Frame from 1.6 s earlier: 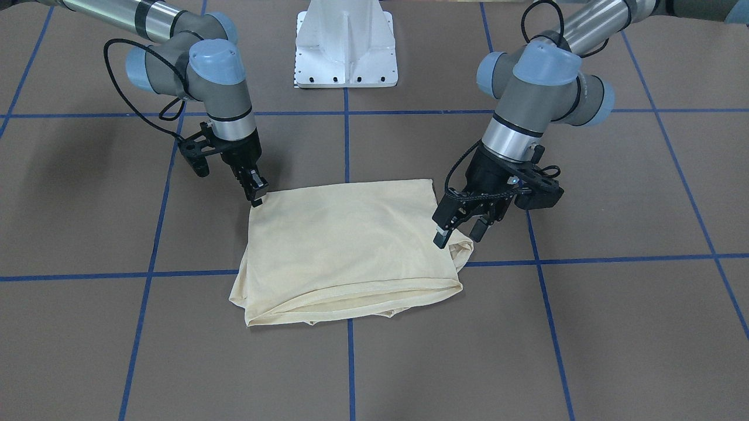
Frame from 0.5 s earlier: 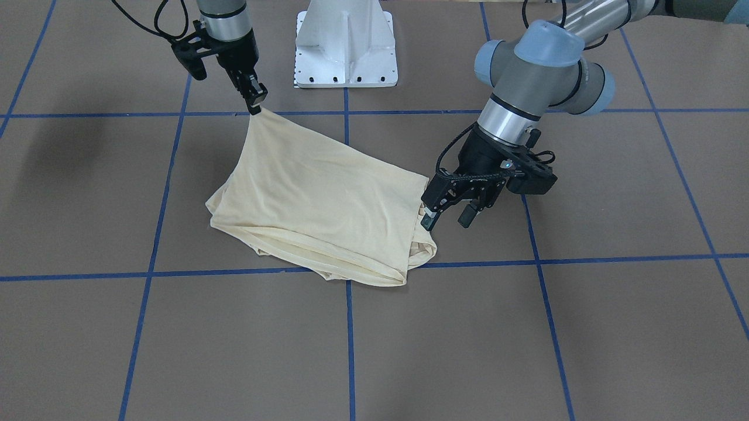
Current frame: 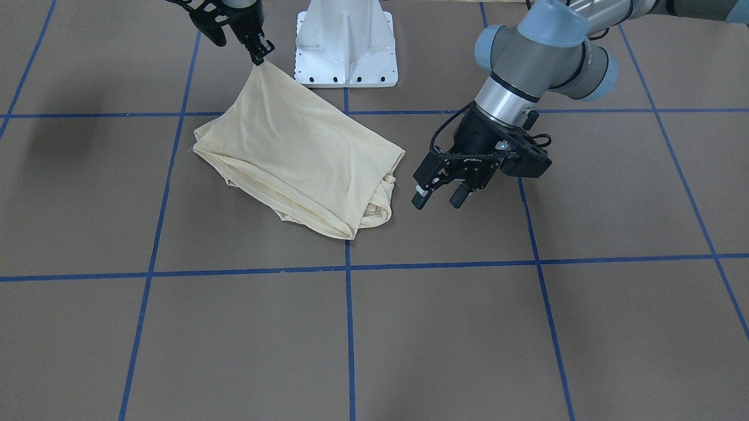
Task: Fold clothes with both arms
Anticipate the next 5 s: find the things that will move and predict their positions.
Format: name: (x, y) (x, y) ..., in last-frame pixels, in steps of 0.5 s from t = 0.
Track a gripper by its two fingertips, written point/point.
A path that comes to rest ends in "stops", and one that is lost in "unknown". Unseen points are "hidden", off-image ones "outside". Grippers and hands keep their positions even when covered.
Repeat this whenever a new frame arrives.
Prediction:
cream shirt: (301, 156) (301, 156) (302, 157) (302, 158) (302, 158) (302, 158) (302, 158) (302, 158) (302, 158) (307, 161) (317, 167)
robot's left gripper: (452, 207)/(417, 207) (444, 166)/(409, 167) (427, 144)/(396, 148) (413, 138)/(386, 141) (407, 144)/(384, 146) (404, 147)/(383, 150) (405, 151)/(386, 154) (405, 152)/(387, 155) (406, 153)/(389, 155) (404, 154)/(393, 156) (405, 163)/(404, 163)
robot's right gripper: (259, 63)/(258, 61) (265, 66)/(249, 51) (255, 111)/(233, 87) (247, 172)/(221, 148) (249, 196)/(224, 172) (247, 201)/(222, 177) stops

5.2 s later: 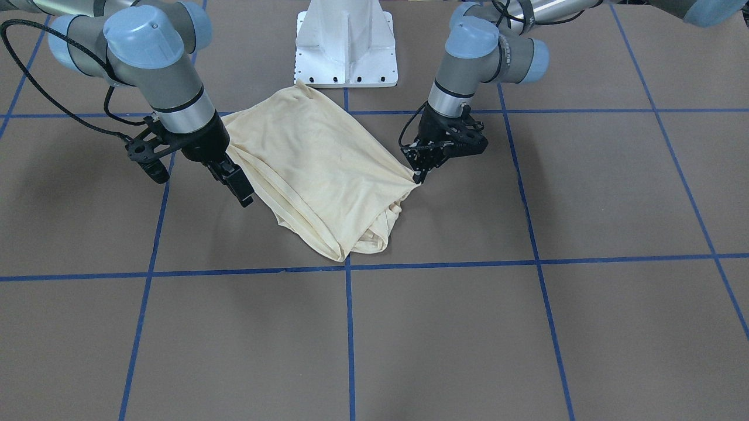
cream shirt: (321, 170) (346, 197) (369, 222) stops
robot's left gripper: (416, 182)/(415, 182) (434, 277)/(434, 277) (455, 297)/(427, 301) (477, 269)/(448, 271) (481, 262)/(453, 264) (483, 260)/(454, 262) stops
robot's right gripper: (248, 203)/(223, 179) (263, 197)/(236, 176) (311, 177)/(285, 163) (337, 150)/(320, 132) (340, 139)/(329, 119) (346, 142)/(337, 121) (345, 142)/(335, 121) (343, 139)/(333, 118) (343, 135)/(333, 114) (341, 136)/(332, 117) (337, 129)/(336, 127)

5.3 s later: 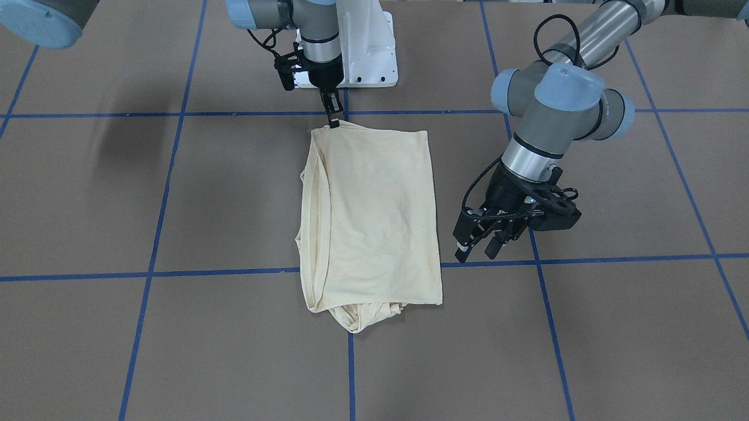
cream shirt: (369, 221) (366, 217) (364, 213) (364, 212) (364, 212) (364, 212) (364, 212) (363, 210) (360, 200) (357, 198) (358, 218)
robot's left gripper: (488, 257)/(460, 260) (469, 220)/(445, 223) (425, 147)/(408, 152) (422, 125)/(407, 131) (419, 121)/(406, 127) (417, 122)/(405, 127) (415, 123)/(405, 127) (410, 124)/(408, 124) (405, 115)/(405, 115) (400, 86)/(400, 86) (417, 135)/(417, 135)
robot's right gripper: (335, 126)/(334, 126) (325, 118)/(325, 118) (324, 114)/(324, 114) (324, 113)/(324, 113) (324, 113)/(323, 113) (323, 113)/(323, 113) (323, 113)/(323, 112) (323, 113)/(322, 112) (321, 107)/(320, 107) (312, 96)/(312, 96) (309, 151)/(309, 150)

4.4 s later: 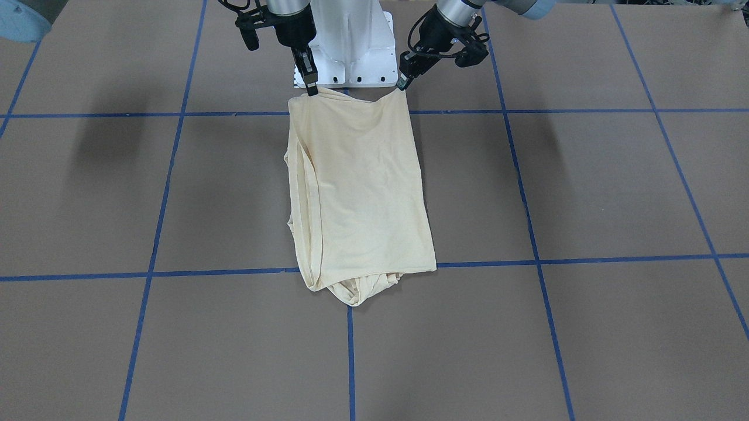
cream shirt: (357, 193) (358, 213) (360, 232) (366, 240) (371, 246) (375, 251) stops
robot's left gripper: (400, 92)/(400, 92) (412, 118)/(412, 118) (431, 189)/(431, 189) (443, 243)/(443, 243) (469, 288)/(460, 292) (500, 290)/(466, 300) (586, 279)/(542, 272) outside/(710, 235) outside outside outside
robot's right gripper: (314, 95)/(314, 94) (308, 134)/(308, 133) (317, 205)/(316, 204) (323, 270)/(323, 269) (327, 319)/(316, 301) (302, 353)/(273, 315) (115, 342)/(69, 325) outside outside outside outside

